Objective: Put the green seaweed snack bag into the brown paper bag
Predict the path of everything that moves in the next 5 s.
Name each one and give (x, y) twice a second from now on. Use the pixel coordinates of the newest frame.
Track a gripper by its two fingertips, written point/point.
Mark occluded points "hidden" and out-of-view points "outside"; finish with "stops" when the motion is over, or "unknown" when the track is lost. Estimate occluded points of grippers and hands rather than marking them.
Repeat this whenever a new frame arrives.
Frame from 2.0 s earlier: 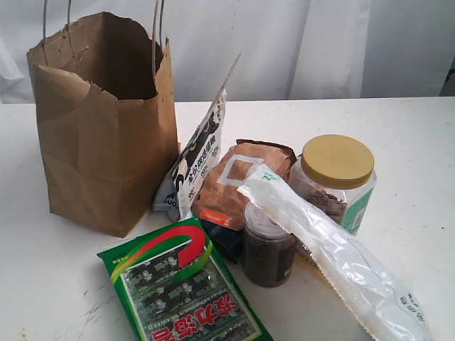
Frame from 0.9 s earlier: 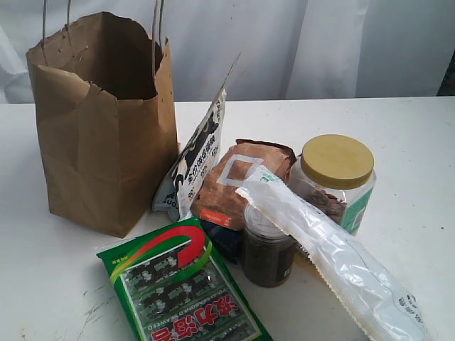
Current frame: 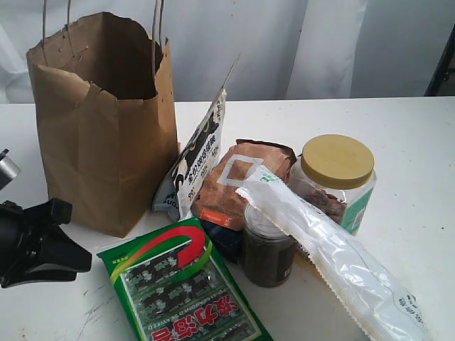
green seaweed snack bag: (187, 294) (187, 294) (187, 294) (187, 294) (187, 294) (188, 294) (189, 293) (165, 272) (90, 211) (43, 96) (45, 23)
black robot gripper: (90, 262)/(75, 276) (99, 255)/(85, 270) (110, 256)/(90, 279) (122, 256)/(94, 288) (136, 260)/(104, 299) (164, 278)/(134, 317) (164, 300)/(144, 317) (136, 289)/(121, 297) (51, 230)/(39, 241) outside outside

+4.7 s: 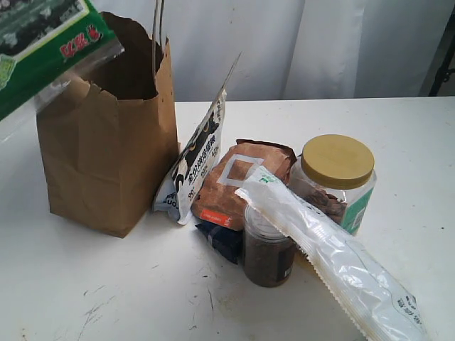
green seaweed snack bag: (32, 36) (54, 14) (79, 9) (84, 13) (83, 16) (85, 20) (82, 66) (75, 124) stops
brown paper bag: (105, 126) (105, 126) (105, 126) (104, 127) (103, 127) (103, 127) (97, 128) (89, 130) stops

